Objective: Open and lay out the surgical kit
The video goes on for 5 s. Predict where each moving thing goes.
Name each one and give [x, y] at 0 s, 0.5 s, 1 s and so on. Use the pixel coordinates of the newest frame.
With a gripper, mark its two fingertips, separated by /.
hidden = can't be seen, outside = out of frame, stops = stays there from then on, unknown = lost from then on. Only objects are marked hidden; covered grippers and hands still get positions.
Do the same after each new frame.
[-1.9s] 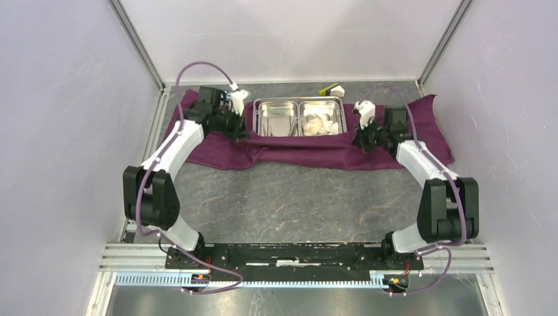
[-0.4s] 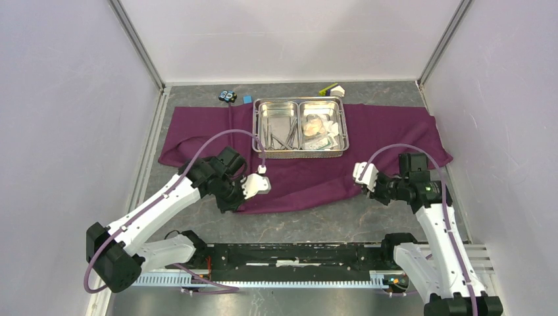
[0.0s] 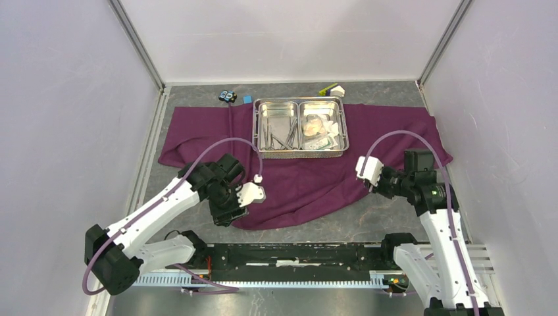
robot's left gripper: [225, 210]/[228, 224] [210, 153]/[229, 164] [219, 145]/[232, 149] [222, 158]/[231, 161] [225, 160]/[229, 161] [223, 158]/[223, 158] [212, 152]/[212, 152] [215, 152]/[215, 152] [217, 151]/[217, 151] [217, 155]/[217, 155] [210, 163]/[210, 163]
robot's right gripper: [367, 183]/[368, 178] [370, 154]/[378, 148] [381, 151]/[388, 146] [384, 152]/[392, 148] [386, 152]/[394, 148] [395, 144]/[404, 140] [407, 134]/[421, 130] [397, 131]/[418, 127] [407, 144]/[407, 144] [427, 164]/[428, 164] [431, 186]/[444, 183]

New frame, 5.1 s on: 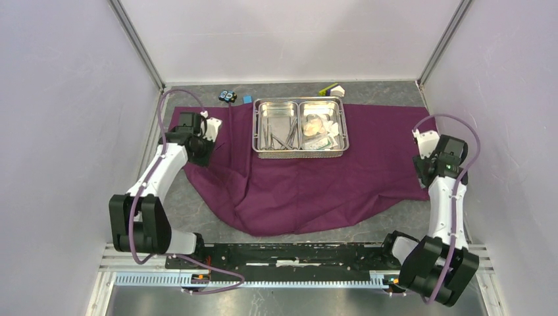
purple surgical drape: [305, 162] [305, 162] [304, 163] [297, 166] [298, 166] [298, 165] [298, 165] [296, 166] stops
robot's left gripper: [206, 163]/[206, 163] [204, 161]/[204, 161] [172, 174]/[172, 174] [154, 202]/[154, 202] [143, 207]/[143, 207] [126, 198]/[150, 213] [140, 153]/[167, 164] [123, 181]/[152, 190] [172, 168]/[195, 178] [181, 177]/[199, 188] [179, 186]/[181, 187]
robot's right gripper: [427, 181]/[443, 177] [424, 172]/[445, 165] [428, 164]/[448, 156] [425, 161]/[444, 152] [427, 160]/[447, 151] [426, 161]/[446, 152] [429, 161]/[449, 151] [428, 163]/[448, 153] [431, 166]/[451, 155] [429, 170]/[449, 160] [428, 172]/[447, 162]

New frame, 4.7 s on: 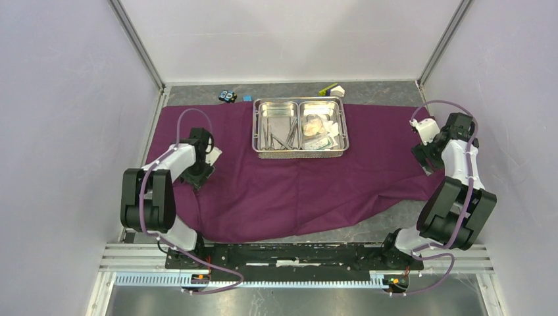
robot's left gripper: [182, 182]/[193, 189] [160, 193]/[160, 193] [140, 223]/[141, 223] [128, 243]/[150, 243] [150, 212]/[174, 215] [158, 218]/[175, 223] [159, 223]/[172, 228] [163, 225]/[166, 227] [142, 222]/[142, 222] [107, 233]/[107, 233] [96, 241]/[114, 243]
robot's right gripper: [428, 171]/[448, 161] [427, 167]/[446, 156] [408, 151]/[424, 138] [404, 147]/[420, 134] [401, 150]/[417, 137] [404, 151]/[419, 139] stops

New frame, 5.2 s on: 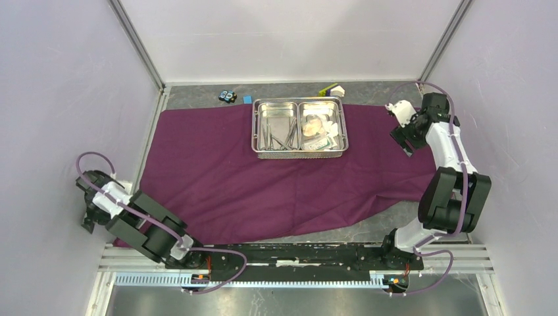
purple surgical drape: [287, 171] [287, 171] [287, 171] [287, 171] [287, 171] [287, 171] [290, 173] [295, 176] stops
robot's left gripper: [93, 231]/[122, 234] [137, 144]/[165, 148] [177, 136]/[201, 143] [177, 134]/[202, 142] [176, 133]/[200, 141] [179, 129]/[203, 138] [182, 123]/[206, 132] [182, 123]/[205, 133] [180, 123]/[203, 134] [179, 121]/[201, 131] [180, 126]/[202, 129]
robot's right gripper: [407, 151]/[423, 138] [432, 158]/[453, 149] [436, 169]/[454, 160] [438, 175]/[448, 171] [443, 175]/[443, 175] [448, 184]/[448, 184] [464, 209]/[464, 209] [471, 230]/[471, 230] [477, 250]/[489, 230] [472, 209]/[487, 186] [400, 151]/[417, 136]

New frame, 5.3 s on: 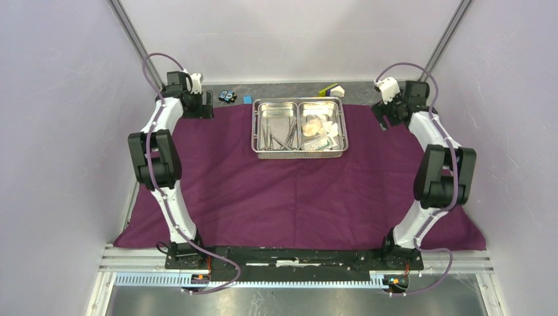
robot's left gripper: [195, 116]/[214, 117] [220, 118]/[237, 120] [221, 119]/[228, 120] [223, 120]/[223, 120] [222, 117]/[222, 117] [222, 116]/[222, 116] [214, 110]/[226, 109] [238, 91]/[248, 92] [238, 98]/[248, 98] [236, 95]/[246, 95] [231, 92]/[247, 92]
robot's right gripper: [381, 122]/[399, 111] [361, 121]/[377, 113] [364, 122]/[371, 118] [367, 119]/[367, 119] [367, 115]/[367, 115] [367, 116]/[367, 116] [367, 117]/[372, 114] stops

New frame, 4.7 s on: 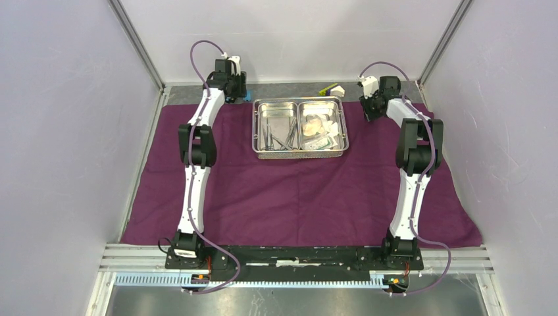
robot's left gripper: [235, 93]/[246, 93] [230, 92]/[248, 92] [206, 92]/[227, 94] [203, 121]/[219, 121] [217, 127]/[230, 128] [221, 128]/[225, 128] [220, 127]/[220, 127] [219, 126]/[219, 126] [219, 124]/[219, 124] [219, 123]/[219, 123] [192, 130]/[209, 128]
robot's right gripper: [367, 117]/[371, 115] [365, 117]/[375, 113] [375, 119]/[391, 111] [372, 127]/[386, 121] [356, 130]/[369, 125] [356, 128]/[368, 124] [365, 125]/[366, 125] [365, 122]/[365, 122] [365, 121]/[365, 121] [365, 122]/[366, 122] [371, 131]/[388, 124]

